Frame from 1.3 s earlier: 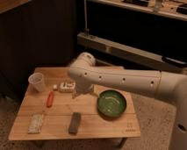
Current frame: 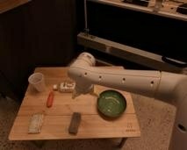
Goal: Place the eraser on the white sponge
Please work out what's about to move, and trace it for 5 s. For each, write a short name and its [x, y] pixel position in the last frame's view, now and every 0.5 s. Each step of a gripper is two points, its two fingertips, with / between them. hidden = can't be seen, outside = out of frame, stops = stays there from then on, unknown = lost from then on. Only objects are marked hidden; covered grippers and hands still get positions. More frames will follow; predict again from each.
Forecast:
robot's right gripper: [96, 96]/[74, 98] [96, 96]/[74, 98] [96, 97]/[74, 98] [95, 98]/[74, 100] [95, 100]/[75, 102] [95, 101]/[75, 102] [95, 101]/[76, 103] stops

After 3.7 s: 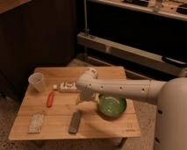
robot's right gripper: [96, 102]/[77, 104] [96, 102]/[76, 104] [96, 102]/[76, 104] [96, 102]/[77, 104] [96, 102]/[77, 103] [96, 101]/[77, 103] [96, 101]/[77, 102] [95, 100]/[77, 102] [96, 100]/[77, 101] [97, 99]/[77, 100] [94, 102]/[74, 102]

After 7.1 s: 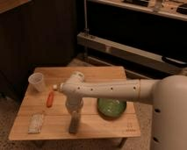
robot's right gripper: [74, 115]/[72, 115] [71, 112]/[70, 112] [73, 111]/[66, 112] [81, 111]/[62, 115] [84, 113]/[63, 115] [83, 115]/[62, 118] [82, 117]/[61, 120] [82, 118]/[62, 118] [82, 118]/[62, 117] [80, 118]/[64, 118] [75, 118]/[70, 118]

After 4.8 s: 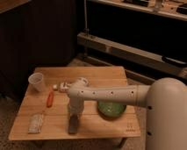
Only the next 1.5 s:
dark gray eraser: [73, 124] [73, 122] [71, 120] [69, 117]
robot's right gripper: [77, 118]/[68, 118] [72, 115]/[71, 115] [70, 113]/[69, 113] [67, 110]/[66, 110]

